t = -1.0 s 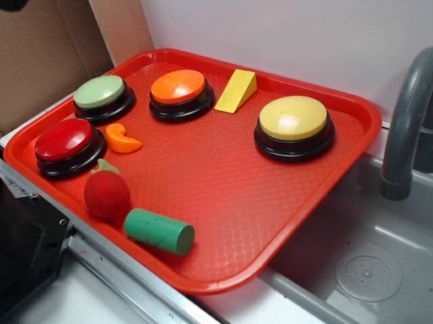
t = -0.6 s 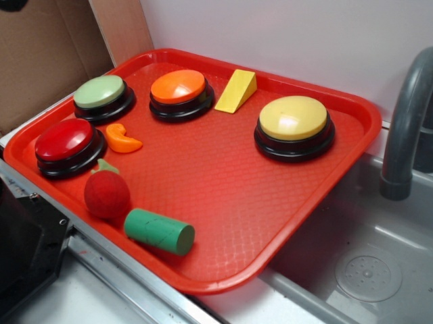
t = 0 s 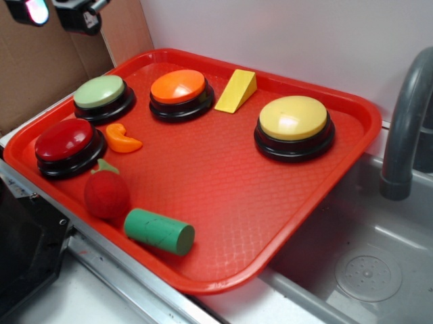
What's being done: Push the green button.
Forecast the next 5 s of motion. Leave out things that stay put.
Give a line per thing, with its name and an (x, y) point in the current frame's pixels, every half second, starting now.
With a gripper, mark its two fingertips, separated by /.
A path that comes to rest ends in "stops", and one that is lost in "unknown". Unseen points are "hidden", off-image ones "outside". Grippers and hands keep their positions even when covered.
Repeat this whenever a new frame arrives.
robot's right gripper: (42, 27)/(85, 35) (50, 27)/(91, 37) (54, 42)/(101, 45) (76, 64)/(121, 57) (73, 88)/(116, 80) (60, 66)/(105, 60) (36, 40)/(84, 35) (67, 70)/(110, 68) (88, 89)/(129, 79) (53, 58)/(101, 53) (40, 40)/(90, 39)

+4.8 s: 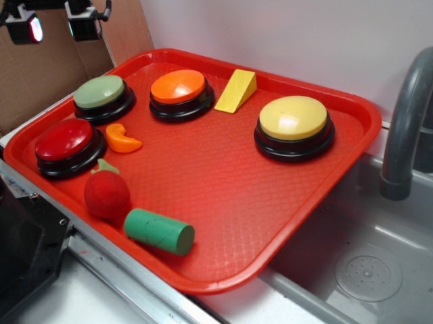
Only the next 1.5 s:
robot's right gripper: (41, 48)/(90, 46) (42, 35)/(91, 36) (39, 24)/(88, 25) (35, 9)/(84, 11)

